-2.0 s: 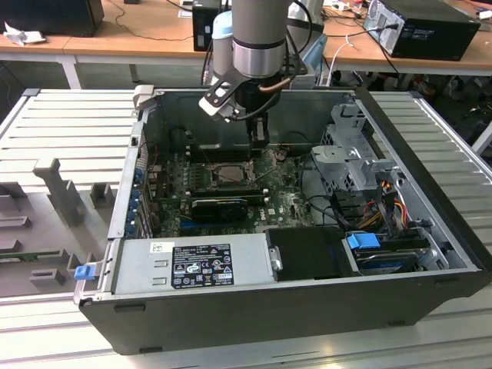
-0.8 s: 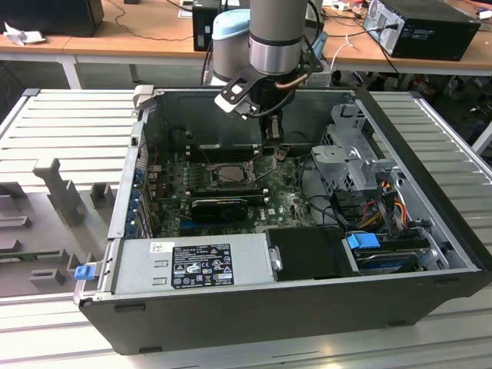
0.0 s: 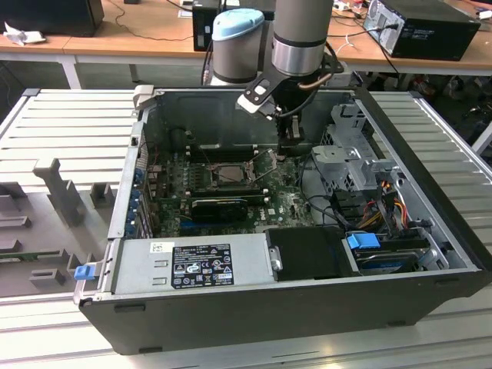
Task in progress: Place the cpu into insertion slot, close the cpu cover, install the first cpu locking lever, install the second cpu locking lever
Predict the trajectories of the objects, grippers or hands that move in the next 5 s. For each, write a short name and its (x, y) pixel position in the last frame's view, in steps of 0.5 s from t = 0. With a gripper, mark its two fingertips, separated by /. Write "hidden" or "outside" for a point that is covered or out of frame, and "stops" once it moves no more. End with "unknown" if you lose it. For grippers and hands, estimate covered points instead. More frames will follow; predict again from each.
metal CPU socket cover: (263, 165) (263, 165) (263, 165) (262, 164) (260, 163) (257, 162) (251, 161) (247, 161) (239, 167) (231, 174) (231, 174)
gripper: (284, 157)/(284, 156) (285, 161)/(285, 161) (282, 161)/(282, 161) (280, 161)/(280, 161) (277, 161)/(277, 161) (272, 162)/(272, 161) (264, 162)/(264, 162) (255, 162)/(255, 162) (248, 162)/(248, 162) (240, 163)/(240, 162) (235, 167)/(235, 167)

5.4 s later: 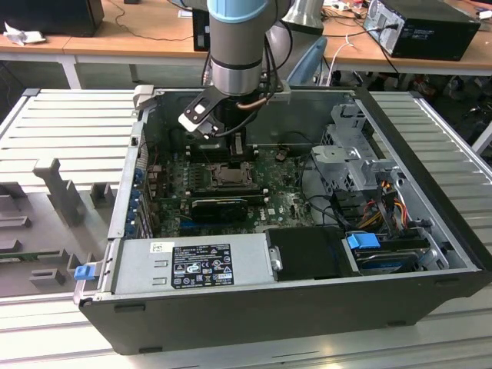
gripper: (234, 170)/(234, 170) (232, 170)/(232, 170) (230, 170)/(230, 170) (229, 170)/(229, 170) (229, 165)/(229, 165) (229, 160)/(229, 160) (230, 148)/(230, 148) (230, 142)/(230, 141) stops

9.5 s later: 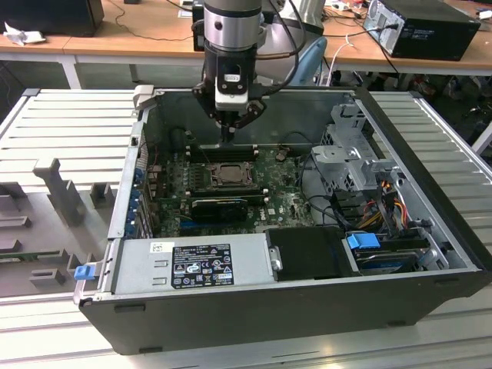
gripper: (227, 143)/(227, 143) (226, 143)/(226, 143) (226, 143)/(226, 143) (226, 143)/(226, 143) (226, 143)/(226, 143) (226, 143)/(225, 143) (225, 143)/(225, 143) (215, 143)/(215, 143) (212, 148)/(211, 148) (211, 152)/(211, 152) (210, 152)/(210, 152)

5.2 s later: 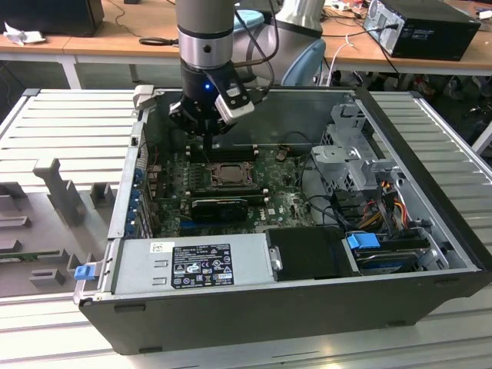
thin metal locking lever: (204, 155) (204, 155) (204, 155) (204, 155) (204, 155) (205, 155) (207, 155) (208, 154) (212, 154) (220, 156) (227, 157)
gripper: (207, 152)/(207, 152) (203, 154)/(203, 154) (195, 154)/(194, 154) (191, 152)/(190, 152) (190, 149)/(190, 149) (192, 148)/(191, 148) (195, 148)/(195, 148) (196, 149)/(196, 149) (202, 149)/(201, 149) (213, 149)/(212, 149) (225, 149)/(225, 149)

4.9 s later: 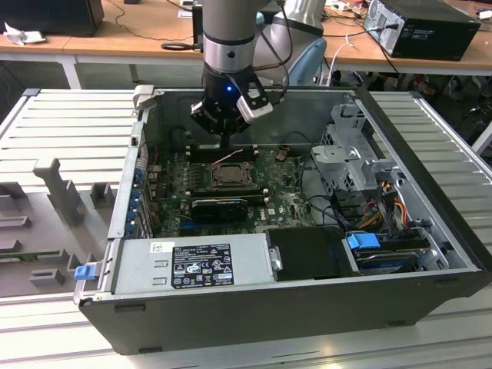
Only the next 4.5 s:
gripper: (224, 150)/(223, 150) (226, 148)/(226, 148) (228, 151)/(228, 151) (231, 154)/(231, 154) (234, 154)/(233, 154) (236, 156)/(235, 156) (237, 161)/(237, 161) (238, 164)/(237, 164) (238, 165)/(238, 165) (238, 160)/(238, 160)

